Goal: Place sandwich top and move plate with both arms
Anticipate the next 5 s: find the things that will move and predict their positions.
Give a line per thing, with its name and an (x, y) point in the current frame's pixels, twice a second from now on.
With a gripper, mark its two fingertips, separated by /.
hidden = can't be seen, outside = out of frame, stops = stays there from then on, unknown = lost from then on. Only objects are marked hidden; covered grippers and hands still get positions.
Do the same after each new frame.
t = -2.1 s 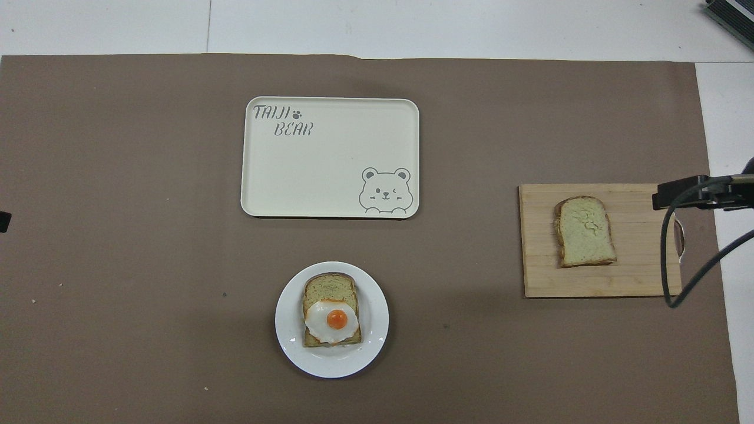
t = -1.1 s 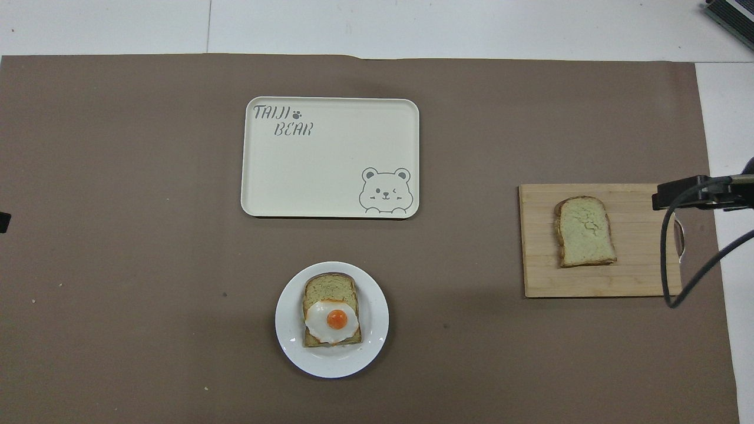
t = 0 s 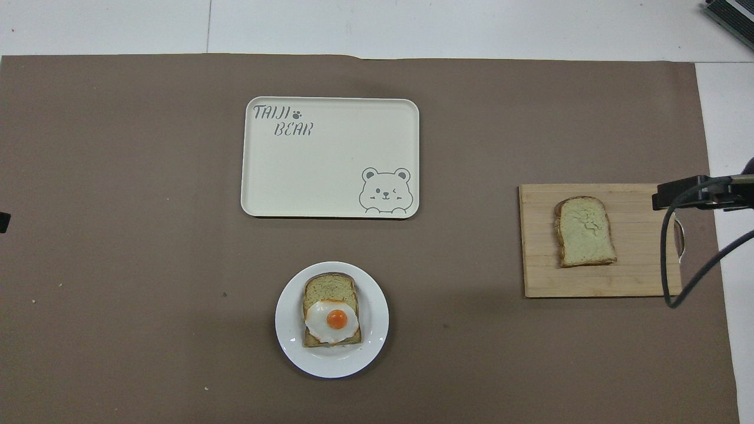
robot's right gripper: (724, 203)/(658, 202) (724, 201)/(658, 200) (715, 182)/(650, 181) (710, 172)/(645, 171) (707, 170)/(643, 169) (696, 174)/(634, 173) (668, 170)/(614, 173) (636, 175)/(589, 176) (641, 191)/(599, 191) (624, 202)/(584, 200) (608, 211)/(572, 211)

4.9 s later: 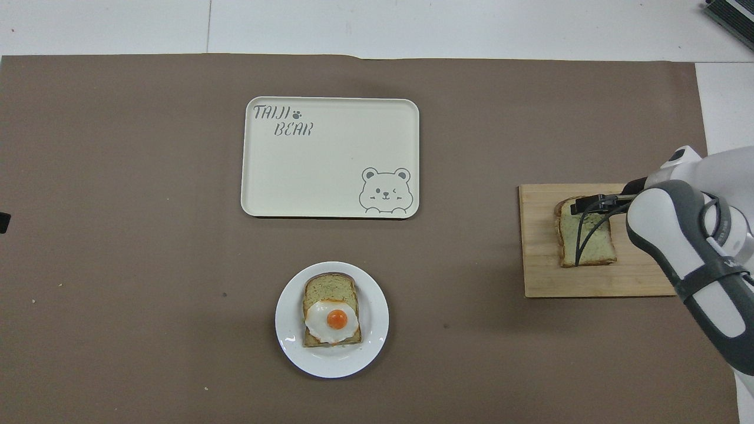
plain bread slice: (586, 231) (586, 231) (586, 230) (586, 228) (586, 225) (588, 225) (566, 236) (489, 256) (431, 289) (396, 309) (347, 319)
robot's left gripper: outside outside outside outside outside outside outside (2, 230)/outside (5, 252)/outside (4, 231)/outside (6, 218)/outside
robot's right gripper: (608, 210)/(572, 210) (609, 220)/(574, 220) (604, 222)/(577, 222) (593, 221)/(586, 221) (593, 217)/(587, 217) (602, 212)/(597, 212) (579, 223)/(573, 223) (502, 241)/(496, 241) (441, 278)/(434, 279) (410, 295)/(403, 295) (357, 306)/(350, 306)

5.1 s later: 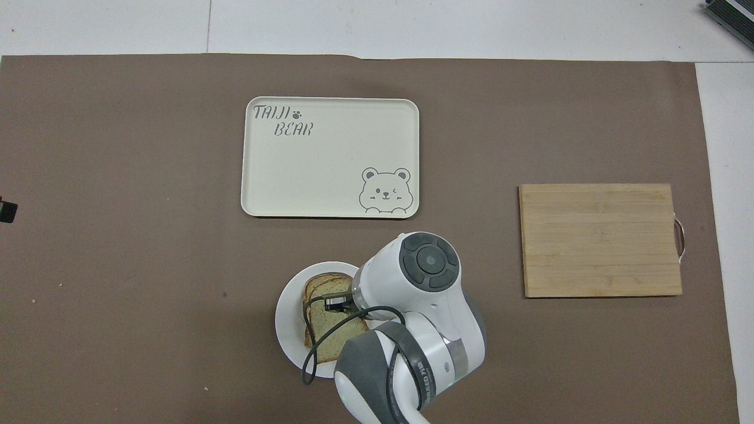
plain bread slice: (338, 320) (329, 321) (325, 314) stops
robot's left gripper: (6, 213)/outside (4, 209)/outside (2, 209)/outside (2, 209)/outside (2, 209)/outside (2, 209)/outside (3, 214)/outside (6, 216)/outside (31, 232)/outside (118, 246)/(72, 235) (190, 269)/(161, 262)
robot's right gripper: (354, 307)/(347, 307) (343, 309)/(336, 310) (356, 291)/(324, 291) (411, 237)/(365, 234) (477, 205)/(428, 200) (566, 213)/(515, 211) (631, 213)/(578, 211) (677, 189)/(618, 188) (737, 201)/(676, 197) outside/(699, 206) outside/(723, 189)

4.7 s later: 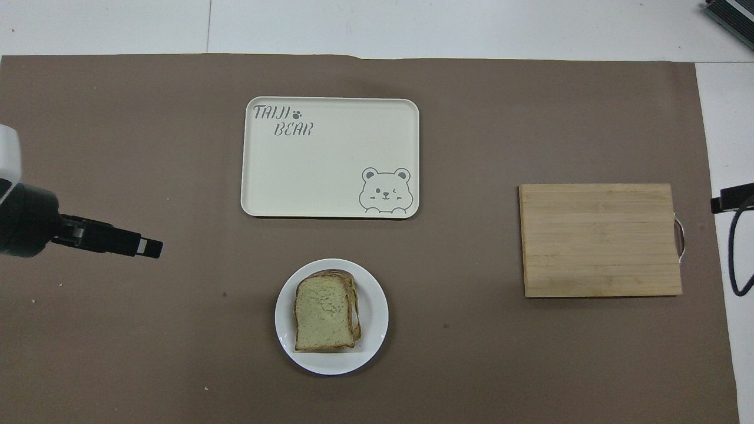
plain bread slice: (324, 313) (324, 313) (324, 313) (324, 313) (324, 313) (324, 313) (324, 313) (324, 313) (325, 315) (325, 308) (321, 272)
round white plate: (331, 317) (331, 317) (331, 317) (331, 317) (331, 317) (331, 317) (331, 317) (331, 317) (334, 319) (335, 311) (331, 275)
bread slice with egg: (331, 307) (331, 307) (331, 307) (331, 307) (331, 307) (331, 307) (331, 307) (331, 307) (333, 309) (333, 302) (329, 266)
robot's left gripper: (157, 249)/(119, 241) (211, 281)/(191, 275) (237, 306)/(228, 300) (255, 304)/(248, 300) (279, 302)/(274, 300) (285, 311)/(279, 309) (286, 312)/(280, 311) (291, 317)/(285, 315) (293, 320)/(293, 319) (295, 319)/(294, 319) (289, 284)/(288, 284)
robot's right gripper: outside/(718, 205) outside/(718, 186) outside/(712, 202) outside/(695, 213) stops

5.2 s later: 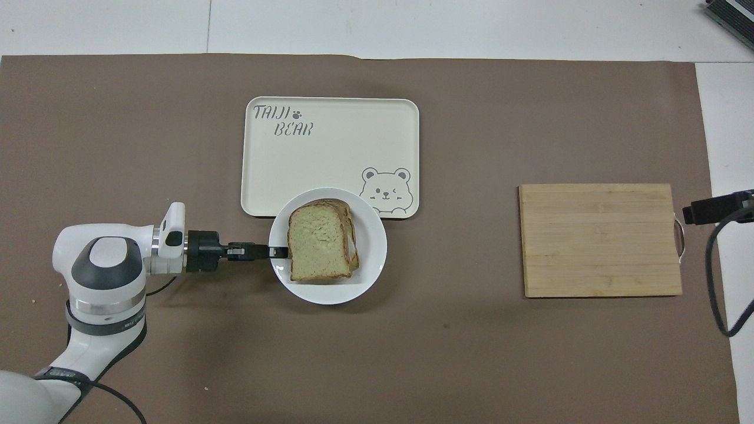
plain bread slice: (318, 243) (315, 183) (319, 155) (328, 157) stops
round white plate: (328, 245) (322, 188) (324, 160) (334, 163) stops
bread slice with egg: (326, 237) (322, 180) (324, 152) (332, 155) stops
robot's left gripper: (286, 251)/(286, 251) (280, 191)/(279, 191) (287, 168)/(286, 168) (296, 170)/(295, 170) (287, 163)/(276, 165) (243, 140)/(220, 138) (179, 118)/(132, 106) (67, 138)/(5, 124) (9, 202)/outside (4, 244)/outside outside

